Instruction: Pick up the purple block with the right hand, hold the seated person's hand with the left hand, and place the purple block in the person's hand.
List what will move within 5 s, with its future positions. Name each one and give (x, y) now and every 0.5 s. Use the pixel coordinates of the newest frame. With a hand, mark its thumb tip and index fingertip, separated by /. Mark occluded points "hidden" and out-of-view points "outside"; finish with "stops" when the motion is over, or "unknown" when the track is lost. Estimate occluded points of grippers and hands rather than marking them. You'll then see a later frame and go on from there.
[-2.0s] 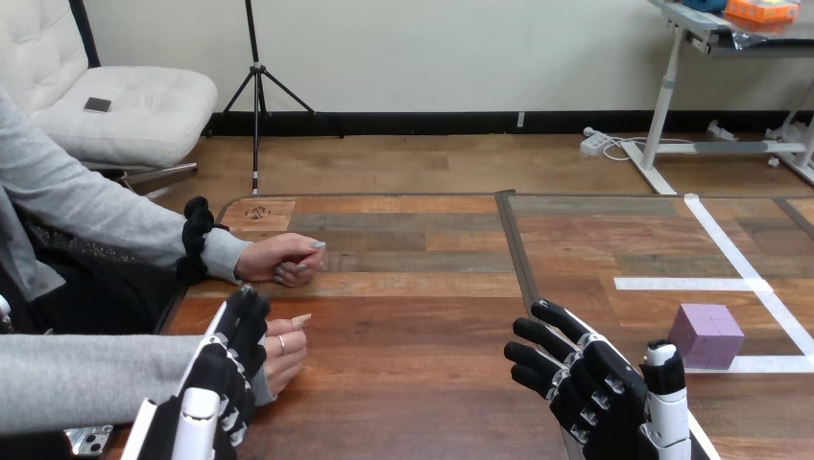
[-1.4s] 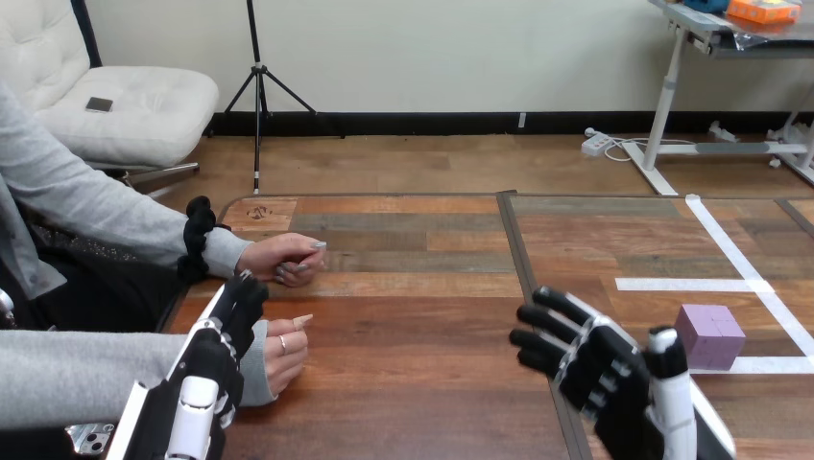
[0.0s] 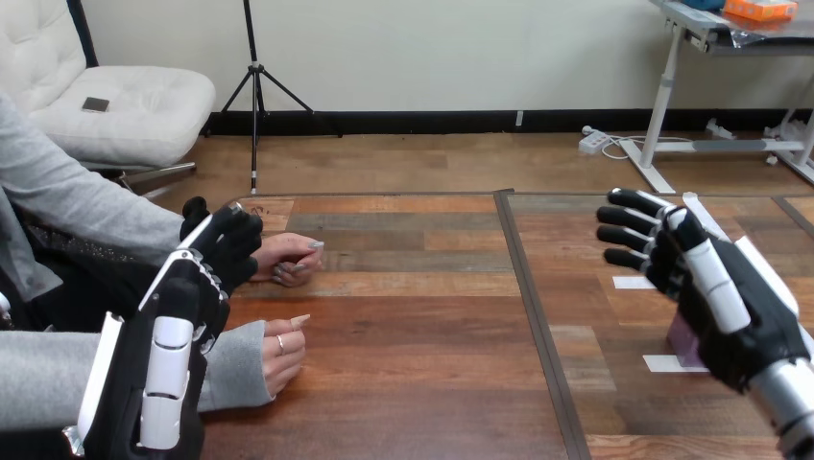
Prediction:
left robot hand: (181, 272)/(239, 205) (186, 276)/(244, 215) (195, 281)/(253, 220) (198, 285)/(256, 225) (202, 289)/(258, 230) (201, 292)/(255, 235) (197, 297)/(248, 239) stops
right robot hand: (678, 213)/(609, 196) (680, 202)/(635, 194) (679, 212)/(665, 202) (679, 226)/(688, 207) (679, 241)/(711, 213) (676, 254)/(724, 218) (676, 277)/(733, 233) (672, 302)/(735, 255) (668, 314)/(729, 262) (663, 326)/(722, 268) (661, 337)/(717, 273)
human hand with black scrunchie on the left: (323, 245)/(312, 264) (323, 245)/(312, 264) (322, 244)/(310, 264) (321, 244)/(309, 264) (320, 244)/(308, 264) (320, 244)/(309, 264) (320, 244)/(309, 264) (319, 245)/(309, 265) (314, 250)/(310, 270) (308, 254)/(311, 275) (303, 258)/(311, 277)

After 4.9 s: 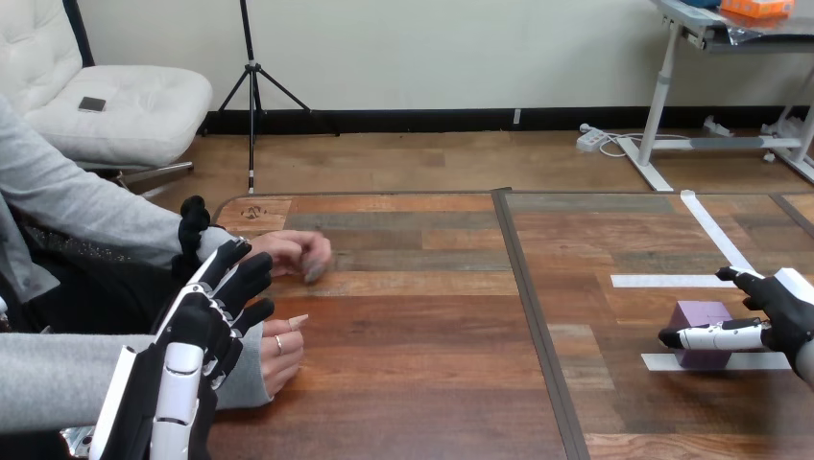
purple block: (703, 334) (703, 334) (703, 334) (703, 334) (703, 334) (703, 334) (703, 334) (703, 334) (701, 334) (698, 339) (689, 343)
right robot hand: (660, 335)/(717, 273) (666, 344)/(717, 273) (671, 352)/(714, 278) (672, 358)/(706, 288) (672, 361)/(700, 295) (671, 362)/(696, 299) (670, 362)/(695, 299) (670, 363)/(693, 301) (670, 363)/(691, 302) (661, 363)/(684, 306) (646, 365)/(678, 309)
human hand with black scrunchie on the left: (304, 258)/(312, 278) (301, 256)/(308, 272) (296, 251)/(303, 263) (219, 242)/(227, 259) (143, 286)/(139, 304) (131, 332)/(114, 348) (125, 330)/(99, 342) (170, 250)/(162, 265) (296, 174)/(290, 200) (322, 192)/(309, 211) (318, 240)/(317, 225)

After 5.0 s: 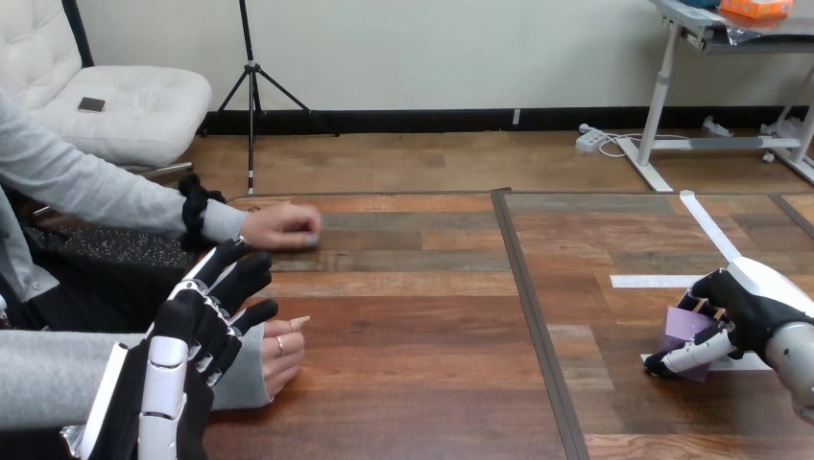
purple block: (689, 343) (678, 340) (667, 338) (663, 319) (664, 290) (663, 276) (662, 264) stops
left robot hand: (184, 297)/(244, 240) (183, 297)/(243, 240) (182, 296)/(242, 239) (183, 296)/(243, 239) (185, 297)/(245, 240) (184, 301)/(239, 244) (181, 305)/(232, 249) (210, 314)/(224, 242) (229, 327)/(222, 245) (251, 365)/(215, 255) (253, 421)/(221, 292)
right robot hand: (646, 365)/(678, 309) (637, 362)/(667, 306) (627, 359)/(656, 304) (623, 339)/(655, 285) (622, 306)/(662, 256) (620, 287)/(666, 241) (617, 270)/(669, 229) stops
human hand with black scrunchie on the left: (318, 240)/(317, 225) (319, 244)/(332, 231) (320, 249)/(346, 237) stops
human hand with ring on the right: (309, 319)/(301, 333) (309, 318)/(301, 333) (308, 317)/(300, 333) (308, 316)/(300, 333) (308, 316)/(300, 333) (308, 316)/(301, 333) (309, 316)/(301, 333) (308, 316)/(301, 333) (311, 319)/(303, 335) (321, 324)/(311, 341) (326, 325)/(316, 342)

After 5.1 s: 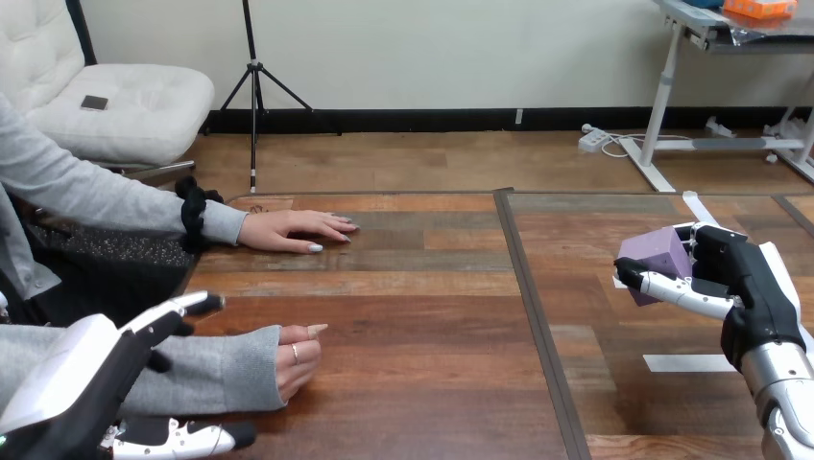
left robot hand: (252, 433)/(223, 301) (233, 436)/(214, 310) (235, 422)/(221, 303) (240, 424)/(228, 308) (244, 417)/(229, 303) (247, 409)/(233, 294) (249, 405)/(242, 288) (245, 417)/(246, 304) (244, 420)/(251, 310) (246, 416)/(257, 307) (244, 410)/(258, 308)
human hand with ring on the right: (327, 325)/(317, 342) (332, 327)/(320, 343) (330, 332)/(319, 348) (337, 335)/(326, 352) (345, 338)/(332, 355) (347, 339)/(334, 356) (347, 339)/(334, 356) (351, 340)/(337, 357) (354, 342)/(340, 358) (358, 344)/(343, 359) (360, 346)/(345, 361)

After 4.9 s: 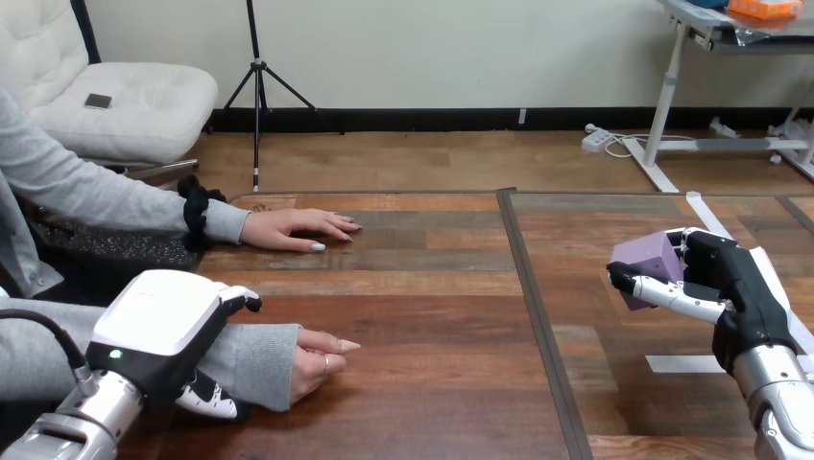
purple block: (646, 271) (648, 271) (649, 271) (650, 271) (650, 271) (650, 271) (650, 271) (647, 272) (640, 273) (628, 275) (601, 279)
left robot hand: (247, 413)/(259, 306) (235, 400)/(254, 316) (232, 396)/(247, 322) (232, 395)/(239, 326) (234, 395)/(237, 325) (235, 396)/(235, 325) (236, 402)/(233, 330) (239, 406)/(234, 333) (247, 396)/(239, 322) (258, 383)/(247, 309) (272, 374)/(258, 299)
right robot hand: (608, 268)/(664, 236) (610, 268)/(666, 236) (611, 268)/(667, 236) (612, 268)/(668, 236) (612, 268)/(668, 236) (612, 268)/(668, 236) (612, 268)/(668, 236) (609, 269)/(665, 237) (602, 271)/(658, 239) (592, 273)/(647, 241) (565, 276)/(620, 246)
human hand with ring on the right: (360, 346)/(345, 361) (360, 347)/(345, 362) (360, 347)/(345, 362) (360, 348)/(345, 362) (359, 349)/(344, 363) (358, 349)/(343, 364) (357, 351)/(342, 368) (358, 353)/(343, 369) (364, 339)/(354, 354) (371, 318)/(374, 338) (376, 283)/(412, 362)

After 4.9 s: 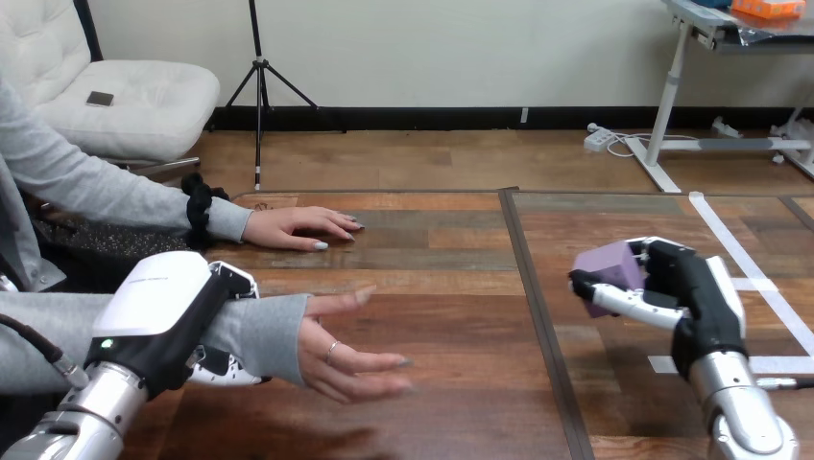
purple block: (608, 278) (572, 282) (567, 272) (528, 263) (492, 255) (477, 251) (469, 257) (457, 263) (449, 264) (443, 270) (435, 278)
left robot hand: (270, 376)/(256, 301) (284, 366)/(268, 288) (291, 361)/(275, 283) (302, 350)/(284, 271) (312, 340)/(293, 261) (321, 335)/(303, 255) (329, 332)/(310, 252) (337, 328)/(316, 249) stops
right robot hand: (572, 276)/(627, 245) (538, 280)/(591, 249) (533, 269)/(586, 240) (494, 263)/(543, 230) (459, 257)/(504, 219) (444, 253)/(488, 213) (436, 260)/(480, 218) (424, 272)/(465, 225) (416, 275)/(457, 225) (409, 282)/(449, 231) (401, 290)/(440, 239)
human hand with ring on the right: (375, 290)/(411, 361) (379, 254)/(418, 369) (383, 247)/(424, 362) (391, 230)/(433, 347) (398, 214)/(444, 335) (405, 208)/(455, 332) (410, 204)/(462, 330) (417, 200)/(464, 330) (429, 214)/(455, 336) (432, 231)/(443, 341) (431, 248)/(431, 346)

